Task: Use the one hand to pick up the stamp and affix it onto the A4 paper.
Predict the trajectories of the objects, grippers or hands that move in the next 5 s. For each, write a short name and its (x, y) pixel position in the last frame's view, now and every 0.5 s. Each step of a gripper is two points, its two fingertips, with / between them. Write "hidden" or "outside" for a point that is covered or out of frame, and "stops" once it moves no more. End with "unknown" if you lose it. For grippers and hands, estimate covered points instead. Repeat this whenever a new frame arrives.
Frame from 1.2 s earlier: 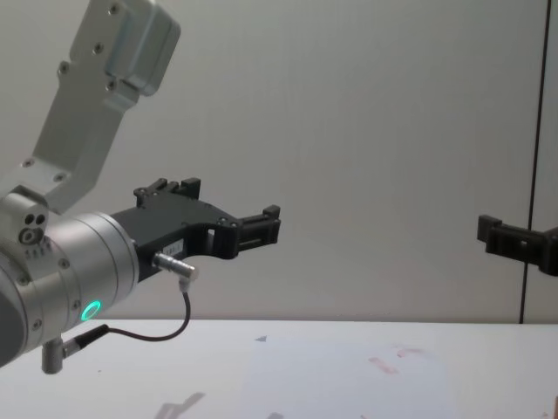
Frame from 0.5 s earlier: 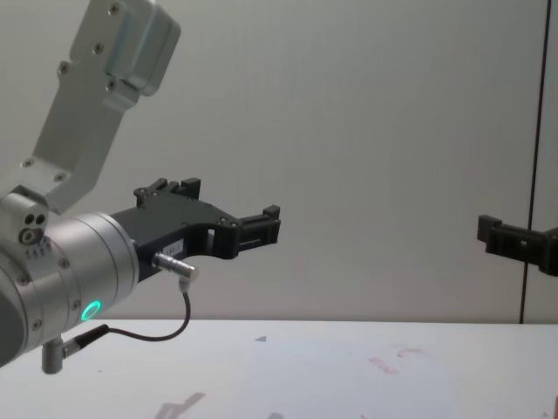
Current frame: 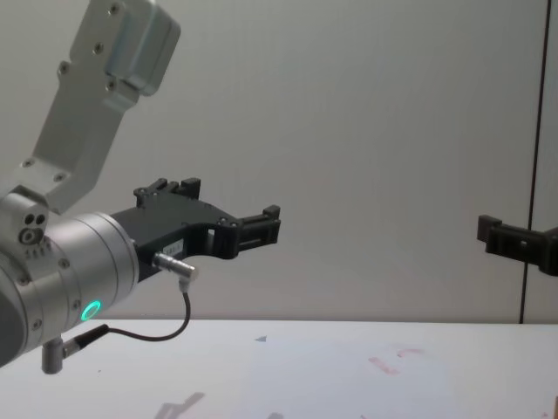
right gripper: (483, 227)/(556, 216) (483, 227)/(556, 216) (518, 241)/(556, 230) outside outside outside outside (545, 411)/(556, 393) (538, 417)/(556, 406) outside outside

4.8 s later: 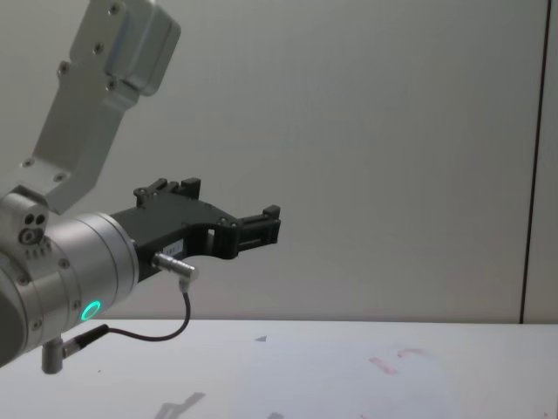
wooden stamp: hidden hidden (555, 384) (515, 363) (466, 338) (430, 339) (412, 381) (403, 408) (402, 394) (393, 320) (385, 247)
right gripper: outside outside (543, 398)/(556, 390) (500, 377)/(519, 368) (447, 350)/(471, 341) (409, 351)/(436, 343) (393, 393)/(419, 388) (385, 417)/(411, 417) (383, 404)/(410, 400) (373, 332)/(400, 324) (364, 257)/(391, 251)

